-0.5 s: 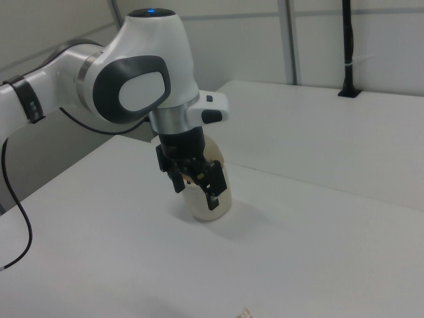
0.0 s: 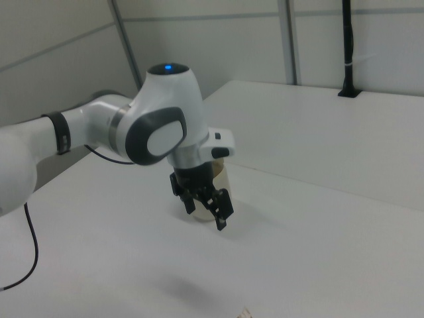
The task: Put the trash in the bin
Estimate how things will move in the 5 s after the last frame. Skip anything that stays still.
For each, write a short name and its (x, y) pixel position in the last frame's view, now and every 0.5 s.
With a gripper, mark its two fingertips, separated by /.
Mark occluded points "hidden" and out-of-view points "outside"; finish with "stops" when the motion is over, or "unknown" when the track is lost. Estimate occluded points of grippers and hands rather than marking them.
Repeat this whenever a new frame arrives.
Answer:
crumpled paper trash: (244, 317) (244, 317) (244, 317) (244, 317) hidden hidden hidden (246, 223) hidden hidden hidden
gripper: (221, 227)/(193, 212) (226, 259)/(199, 242) (234, 276)/(211, 255) (240, 306)/(218, 281) outside/(224, 304) outside/(229, 313) outside/(244, 316) (243, 234)/(237, 227) (213, 172)/(208, 166) (198, 170)/(191, 161) (198, 181)/(183, 165)

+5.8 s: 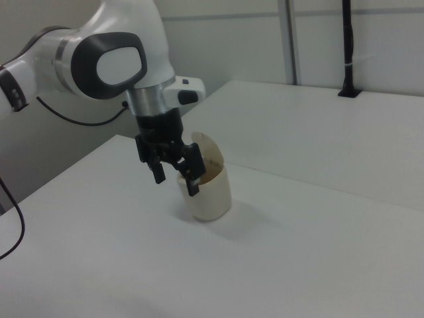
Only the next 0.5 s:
gripper: (194, 193)/(163, 182) (216, 209)/(183, 196)

